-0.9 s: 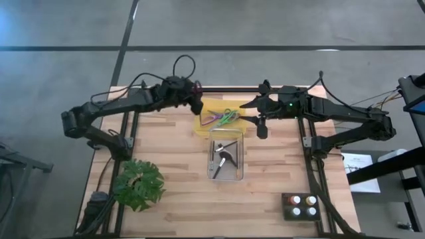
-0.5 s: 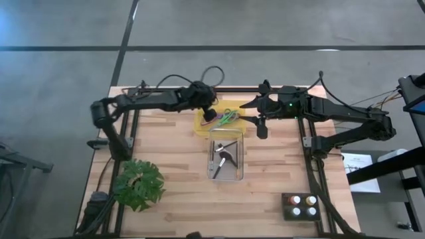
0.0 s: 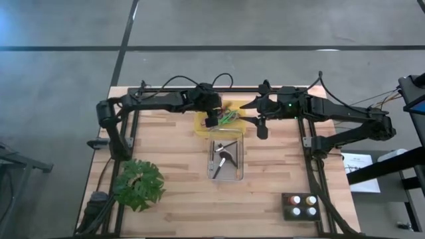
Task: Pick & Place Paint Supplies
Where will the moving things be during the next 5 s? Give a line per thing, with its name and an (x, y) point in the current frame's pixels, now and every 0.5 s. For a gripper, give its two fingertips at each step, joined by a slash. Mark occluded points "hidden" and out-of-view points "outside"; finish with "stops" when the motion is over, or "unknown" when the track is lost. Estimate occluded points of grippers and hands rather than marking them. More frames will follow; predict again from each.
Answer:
robot's left gripper: (221, 105)/(222, 110) (212, 97)/(213, 109) (188, 110)/(189, 123) (183, 127)/(184, 138) (176, 134)/(176, 145) (171, 132)/(171, 143) (170, 128)/(172, 138) stops
robot's right gripper: (239, 118)/(240, 109) (240, 118)/(240, 110) (240, 121)/(241, 113) (241, 128)/(241, 120) (245, 131)/(245, 123) (245, 132)/(245, 124) (259, 131)/(258, 122) (274, 132)/(274, 123) (271, 137)/(271, 129) stops

